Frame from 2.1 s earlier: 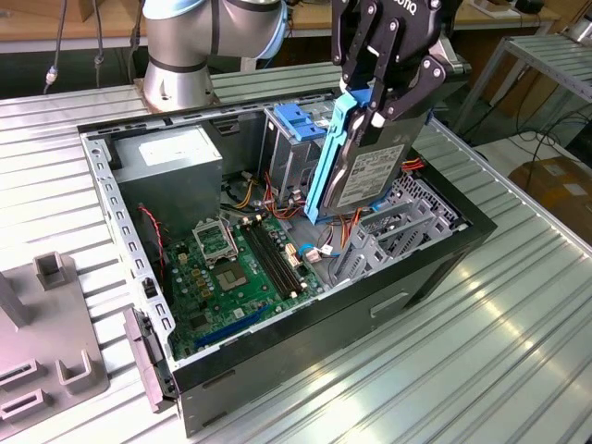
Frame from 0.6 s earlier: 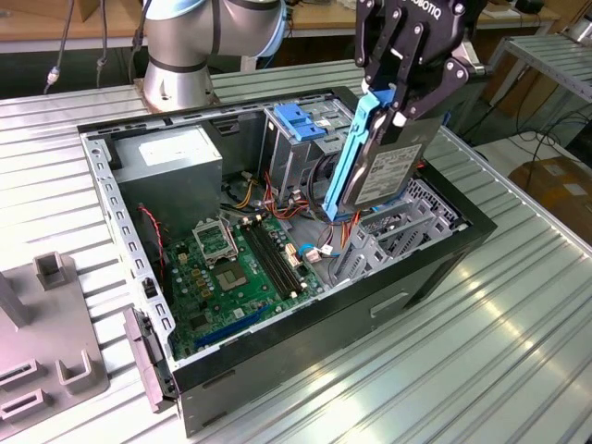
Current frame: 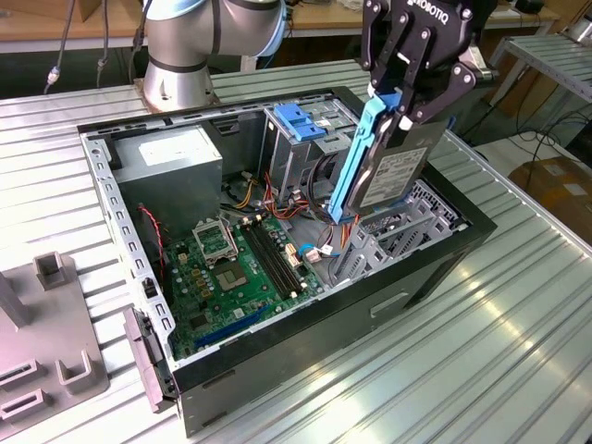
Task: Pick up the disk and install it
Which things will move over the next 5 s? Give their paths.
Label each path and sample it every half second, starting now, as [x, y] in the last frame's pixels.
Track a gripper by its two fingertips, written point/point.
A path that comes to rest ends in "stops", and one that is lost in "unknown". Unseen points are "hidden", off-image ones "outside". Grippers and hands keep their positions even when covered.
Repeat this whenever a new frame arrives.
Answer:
hard disk in blue caddy: [396, 155] [403, 158] [416, 156] [427, 154] [432, 155] [432, 158] [431, 162] [430, 165] [429, 168] [428, 172] [426, 175]
gripper: [375, 124]/[392, 141] [382, 130]/[399, 148] [395, 128]/[412, 145] [407, 126]/[424, 142] [414, 126]/[431, 142] [414, 130]/[431, 146] [414, 132]/[430, 148] [412, 137]/[429, 153] [411, 141]/[428, 157] stops

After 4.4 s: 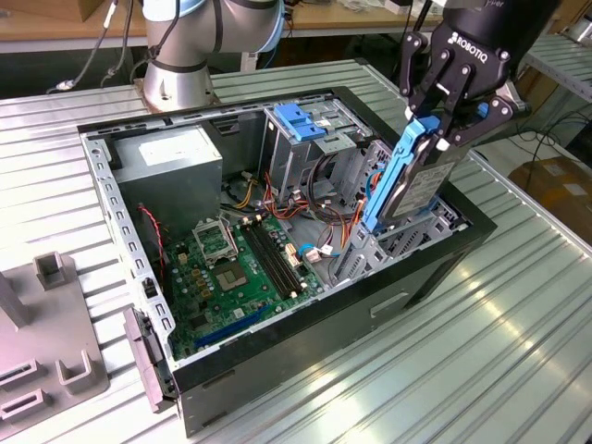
hard disk in blue caddy: [428, 171] [426, 175] [425, 178] [423, 182] [421, 185] [421, 185] [420, 186] [418, 189] [416, 192] stops
gripper: [411, 143]/[428, 159] [411, 144]/[428, 160] [407, 152]/[423, 168] [406, 155]/[422, 171] [405, 157]/[421, 173] [405, 157]/[421, 173] [404, 158]/[420, 173] [403, 160]/[419, 176] [401, 163]/[417, 179] [400, 166]/[416, 181] [399, 168]/[414, 183]

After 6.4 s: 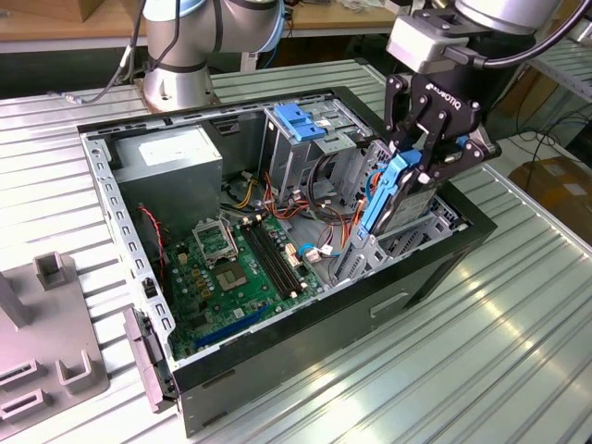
hard disk in blue caddy: [411, 201] [407, 206] [404, 211] [401, 216] [398, 220] [396, 224] [392, 230] [387, 237] [383, 243] stops
gripper: [397, 171]/[412, 187] [394, 177]/[409, 192] [390, 184]/[404, 200] [387, 190]/[401, 205] [384, 195]/[398, 211] [382, 199]/[395, 215] [382, 199]/[395, 215] [380, 197]/[397, 217] [380, 198]/[397, 216] [385, 203]/[391, 211] [388, 207]/[388, 207]

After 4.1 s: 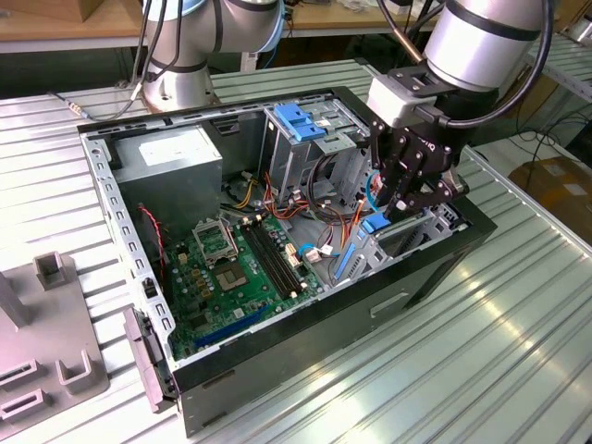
gripper: [382, 200]/[395, 215] [386, 205]/[390, 210] [388, 207]/[388, 207] [388, 207]/[388, 207] [388, 207]/[388, 207] [394, 205]/[394, 205] [402, 201]/[402, 202] [406, 196]/[406, 197] [408, 194]/[408, 194] stops

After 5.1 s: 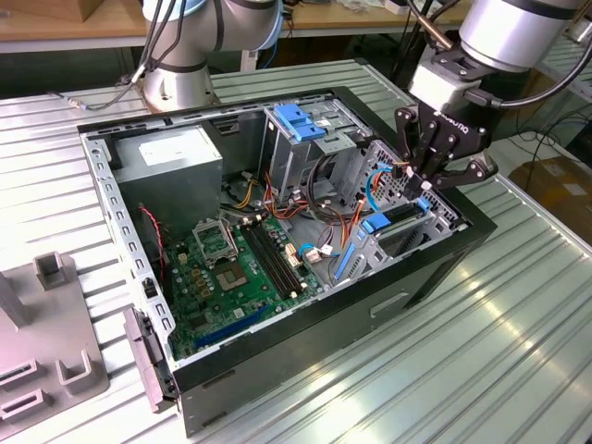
gripper: [411, 193]/[411, 193] [420, 189]/[420, 190] [426, 187]/[426, 187] [430, 184]/[431, 184] [430, 181]/[430, 181] [427, 176]/[427, 177] [423, 173]/[424, 173] stops

